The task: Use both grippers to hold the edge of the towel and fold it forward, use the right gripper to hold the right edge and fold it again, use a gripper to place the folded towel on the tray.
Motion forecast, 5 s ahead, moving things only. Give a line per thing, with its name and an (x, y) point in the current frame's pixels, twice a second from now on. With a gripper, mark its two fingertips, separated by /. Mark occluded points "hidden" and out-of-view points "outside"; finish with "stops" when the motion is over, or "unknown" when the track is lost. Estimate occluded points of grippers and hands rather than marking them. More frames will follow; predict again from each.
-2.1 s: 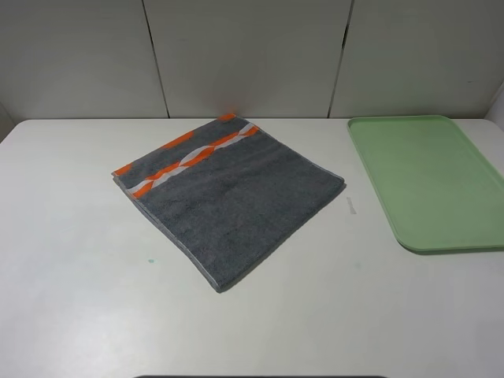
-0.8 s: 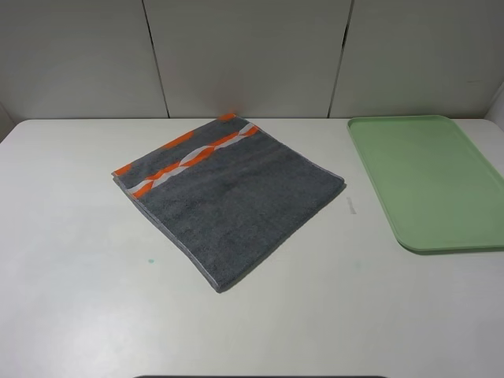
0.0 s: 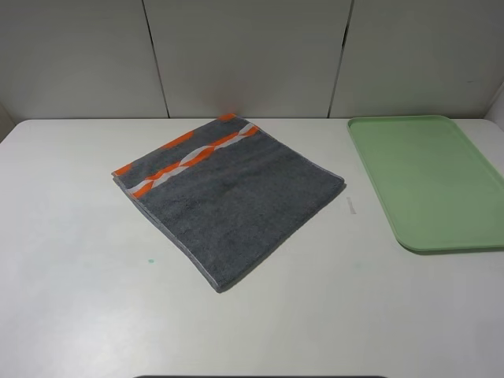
left gripper: outside outside outside (100, 211)/(38, 206) (174, 252)/(131, 244) (206, 272)/(171, 259) (215, 284)/(184, 265) (227, 287)/(192, 260) (240, 291)/(197, 259) (250, 291)/(197, 251) (260, 306)/(204, 261)
right gripper: outside outside outside (468, 44)/(502, 63) (377, 79)/(449, 95) (330, 106)/(396, 128) (321, 124)/(379, 148) (327, 138)/(381, 161) (324, 142)/(378, 165) (317, 147)/(371, 170) (314, 157)/(366, 179)

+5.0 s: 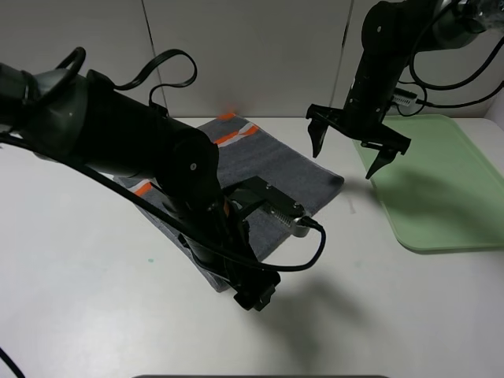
left gripper: (260, 306)/(204, 261) (259, 306)/(204, 261) (260, 304)/(204, 257) (261, 302)/(204, 253) (262, 301)/(204, 248) (259, 299)/(208, 253) (255, 297)/(211, 258) (252, 296)/(214, 262) (249, 295)/(216, 263) (243, 290)/(222, 270) (239, 286)/(228, 276)
right gripper: (315, 157)/(367, 179) (306, 165)/(356, 188) (304, 171)/(352, 194) (303, 177)/(350, 200) (302, 183)/(347, 206) (306, 184)/(346, 204) (309, 186)/(344, 203) (313, 188)/(343, 202) (313, 189)/(343, 202) (317, 192)/(341, 201) (318, 192)/(331, 196)

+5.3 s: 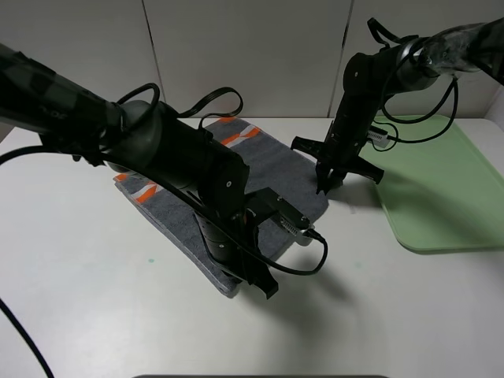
gray towel with orange stripes: (229, 198) (229, 201) (234, 198) (242, 194) (250, 191) (258, 187) (262, 184) (264, 185) (264, 186) (262, 185) (258, 187)
left gripper: (237, 283)/(232, 279) (238, 285)/(232, 281) (242, 273)/(237, 269) (247, 260)/(242, 256) (252, 251)/(246, 247) (254, 235)/(248, 231) (251, 223)/(246, 219) (253, 210)/(246, 206) (235, 193)/(228, 189) (216, 179)/(210, 176) (202, 180)/(197, 177)
right gripper: (318, 193)/(325, 194) (321, 188)/(328, 189) (334, 175)/(340, 177) (349, 162)/(354, 165) (362, 154)/(367, 156) (368, 143)/(375, 145) (373, 132)/(379, 135) (379, 124)/(384, 126) (372, 124)/(378, 127) (354, 112)/(359, 114) (338, 114)/(344, 116)

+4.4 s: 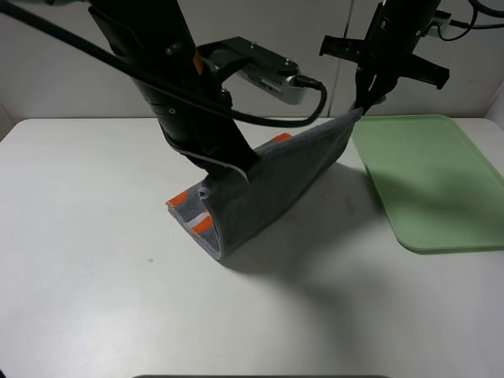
gray towel with orange stripes: (262, 184) (259, 187) (256, 189) (253, 189) (252, 189) (252, 189) (248, 188) (245, 187) stops
left gripper: (218, 179)/(213, 176) (205, 180)/(200, 177) (192, 181)/(187, 178) (184, 182)/(180, 179) (181, 182)/(177, 179) (181, 184)/(177, 181) (175, 180)/(170, 177) (172, 177)/(163, 172) (184, 184)/(151, 167) (190, 188)/(136, 161) (178, 178)/(119, 152)
right gripper: (357, 111)/(362, 113) (341, 114)/(347, 116) (326, 116)/(331, 118) (317, 118)/(323, 120) (313, 120)/(319, 121) (310, 119)/(316, 121) (297, 119)/(302, 121) (285, 118)/(293, 120) (276, 111)/(305, 119) (266, 102)/(318, 115) (266, 105)/(317, 109)

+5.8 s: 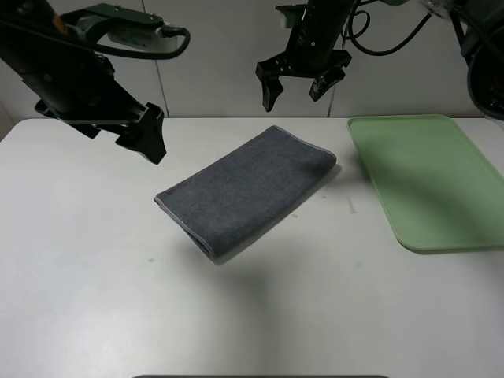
left gripper: (158, 161)/(92, 136) (94, 183)/(41, 175) (26, 218)/(0, 209) outside outside outside outside outside outside outside outside
right gripper: (268, 110)/(315, 100) (258, 111)/(304, 102) (251, 112)/(296, 103) (241, 117)/(286, 106) (254, 126)/(299, 111) (267, 134)/(313, 115) (277, 141)/(323, 119) (274, 140)/(321, 118) (269, 130)/(313, 107) (259, 114)/(303, 91) (262, 120)/(302, 93)

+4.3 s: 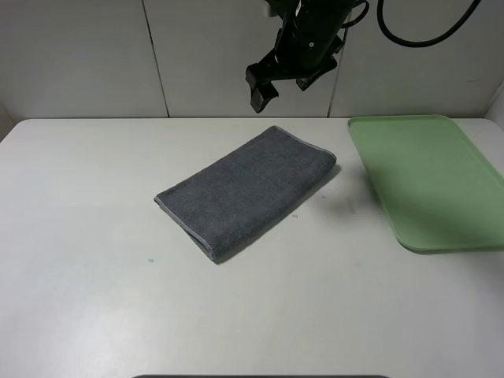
gray towel with orange stripes: (245, 191) (245, 191) (245, 191) (245, 191) (245, 191) (245, 191) (243, 193) (242, 196) (246, 195) (253, 191) (257, 188)
right gripper: (257, 112)/(303, 90) (261, 118)/(303, 92) (267, 136)/(304, 108) (280, 144)/(312, 119) (293, 156)/(323, 133) (294, 162)/(321, 139) (292, 167)/(317, 146) (293, 171)/(311, 155) (300, 169)/(309, 160) (307, 164)/(313, 157) (312, 160)/(316, 154)

